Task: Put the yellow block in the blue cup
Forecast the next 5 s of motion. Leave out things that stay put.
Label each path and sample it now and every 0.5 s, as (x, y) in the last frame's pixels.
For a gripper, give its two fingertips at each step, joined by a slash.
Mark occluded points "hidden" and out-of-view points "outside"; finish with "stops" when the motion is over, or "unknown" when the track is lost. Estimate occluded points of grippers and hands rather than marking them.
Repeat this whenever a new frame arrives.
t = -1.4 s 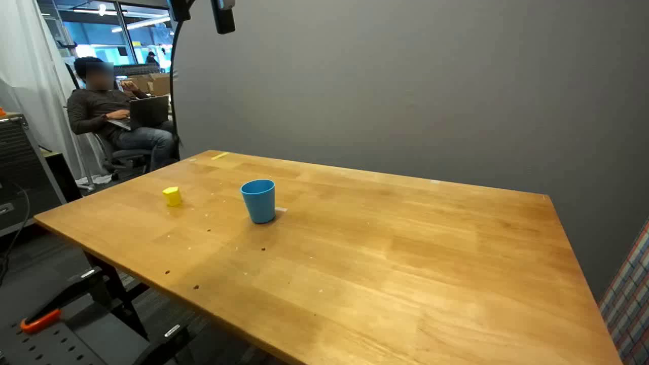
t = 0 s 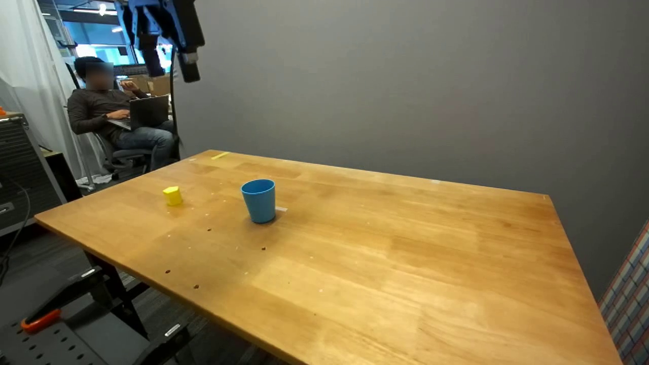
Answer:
yellow block: (172, 196) (172, 196) (172, 196) (172, 196) (172, 196) (172, 196) (173, 196) (174, 197) (177, 196) (202, 162) (238, 144)
gripper: (192, 81)/(159, 78) (165, 137)/(132, 140) (179, 172)/(145, 174) (188, 186)/(155, 186) (190, 196)/(159, 194) (190, 201)/(163, 199) (186, 199)/(173, 198) (199, 200)/(172, 200) (186, 203)/(171, 204) (209, 169)/(197, 170) (252, 145)/(241, 145)

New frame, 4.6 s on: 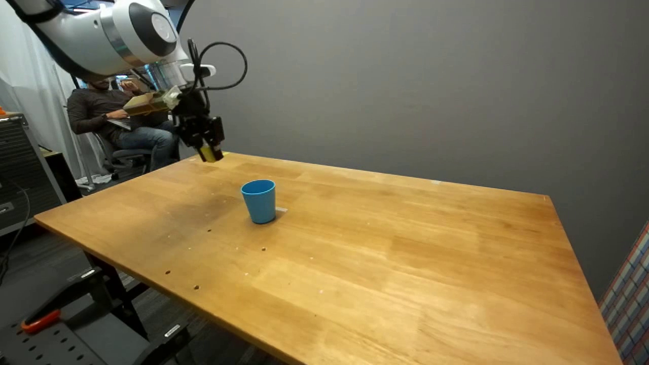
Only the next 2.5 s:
yellow block: (209, 153) (245, 142) (249, 163) (247, 177) hidden hidden
gripper: (219, 160)/(207, 161) (257, 147)/(246, 147) (261, 171)/(252, 168) (255, 187)/(245, 183) (261, 166)/(241, 161) (235, 104)/(210, 106)

